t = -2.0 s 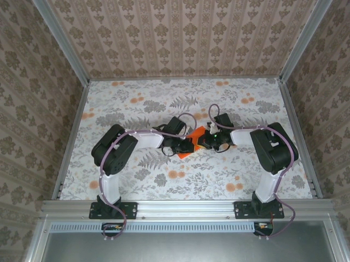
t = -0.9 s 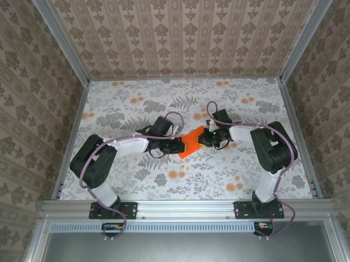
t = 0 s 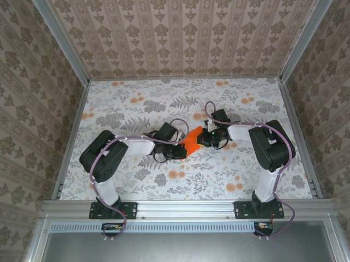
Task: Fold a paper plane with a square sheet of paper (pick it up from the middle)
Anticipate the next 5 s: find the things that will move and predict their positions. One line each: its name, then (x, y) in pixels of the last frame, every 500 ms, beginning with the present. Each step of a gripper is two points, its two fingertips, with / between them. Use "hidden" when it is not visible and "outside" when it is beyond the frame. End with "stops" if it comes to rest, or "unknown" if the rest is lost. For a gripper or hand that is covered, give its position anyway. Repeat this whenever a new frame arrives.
robot's left gripper: (185, 157)/(186, 157) (169, 150)/(175, 149) (142, 143)/(157, 137) (139, 142)/(155, 135) (142, 141)/(158, 134) (157, 147)/(172, 142) (173, 151)/(185, 147) (176, 154)/(187, 150) (177, 156)/(187, 152) stops
robot's right gripper: (197, 143)/(197, 143) (197, 141)/(198, 141) (179, 139)/(181, 140) (175, 148)/(177, 148) (185, 159)/(189, 157) (194, 143)/(200, 144) (197, 143)/(202, 144) stops

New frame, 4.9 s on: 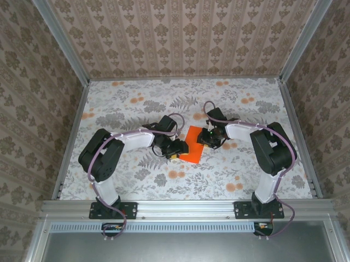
orange paper: (194, 144) (194, 144) (194, 144) (194, 144) (194, 144) (194, 144) (194, 144) (193, 144) (190, 142) (186, 142) (178, 141)
robot's left gripper: (179, 157)/(187, 154) (178, 157)/(186, 154) (182, 155)/(189, 152) (179, 157)/(187, 153) (180, 157)/(186, 153) (180, 156)/(184, 153) (180, 155)/(183, 152) (181, 153)/(184, 151) (183, 152)/(185, 150) (178, 153)/(178, 153) (174, 152)/(174, 152)
robot's right gripper: (199, 143)/(203, 145) (199, 143)/(203, 145) (199, 143)/(203, 145) (198, 143)/(203, 145) (198, 143)/(203, 145) (198, 143)/(203, 145) (199, 143)/(203, 145) (198, 143)/(202, 145) (195, 141)/(198, 142) (190, 137)/(193, 138) (184, 141)/(188, 142)

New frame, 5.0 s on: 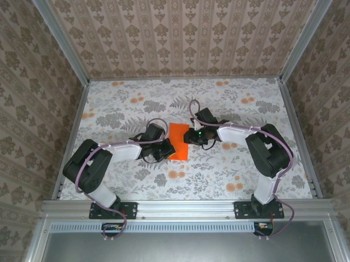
robot's left gripper: (174, 152)/(174, 152) (174, 153)/(177, 150) (176, 149)/(180, 146) (178, 144)/(182, 140) (179, 144)/(180, 142) (178, 144)/(180, 143) (178, 144)/(179, 143) (178, 145)/(179, 144) (181, 142)/(182, 141) (182, 143)/(184, 142) (183, 144)/(185, 143)

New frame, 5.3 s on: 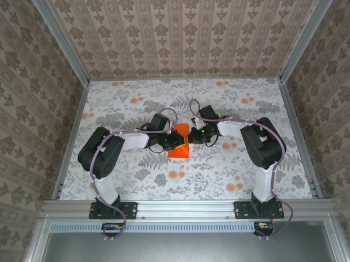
robot's right gripper: (188, 142)/(188, 142) (188, 142)/(188, 142) (188, 142)/(188, 142) (188, 142)/(188, 142) (188, 142)/(188, 142) (188, 138)/(191, 139) (187, 151)/(187, 151) (185, 154)/(185, 154) stops

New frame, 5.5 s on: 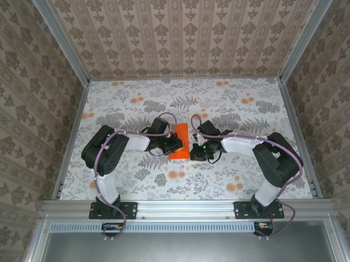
robot's left gripper: (183, 148)/(183, 148) (183, 148)/(183, 148) (182, 148)/(183, 147) (183, 150)/(183, 150) (177, 147)/(178, 147) (167, 140)/(167, 140) (177, 145)/(177, 145) (176, 146)/(176, 146) (176, 146)/(176, 146) (176, 146)/(176, 146) (166, 138)/(178, 133)
robot's right gripper: (191, 159)/(191, 159) (185, 153)/(186, 153) (187, 155)/(187, 155) (187, 155)/(187, 155) (187, 156)/(188, 156) (187, 155)/(188, 155) (187, 155)/(188, 155) (181, 148)/(182, 148) (181, 151)/(182, 151) (194, 161)/(195, 161) (186, 141)/(192, 143)

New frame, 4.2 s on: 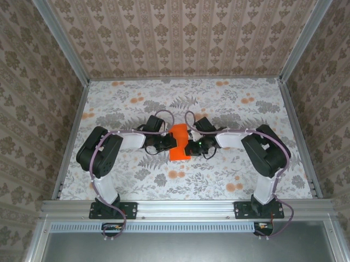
orange paper: (179, 142) (178, 141) (178, 141) (178, 141) (178, 140) (179, 139) (179, 138) (160, 136) (146, 137) (147, 141) (149, 144)
robot's left gripper: (176, 146)/(176, 146) (173, 144)/(178, 142) (160, 141)/(175, 135) (163, 143)/(176, 137) (170, 145)/(178, 140) (174, 142)/(179, 139) (178, 139)/(178, 139) (163, 127)/(163, 127) (148, 132)/(148, 132) (164, 140)/(166, 142) (168, 144)/(177, 145)
robot's right gripper: (186, 154)/(186, 154) (193, 154)/(195, 154) (183, 140)/(189, 141) (184, 140)/(184, 140) (186, 139)/(187, 139) (187, 139)/(187, 139) (188, 132)/(196, 135) (204, 124)/(217, 127) (210, 127)/(224, 130) (212, 128)/(225, 132) (209, 130)/(222, 134)

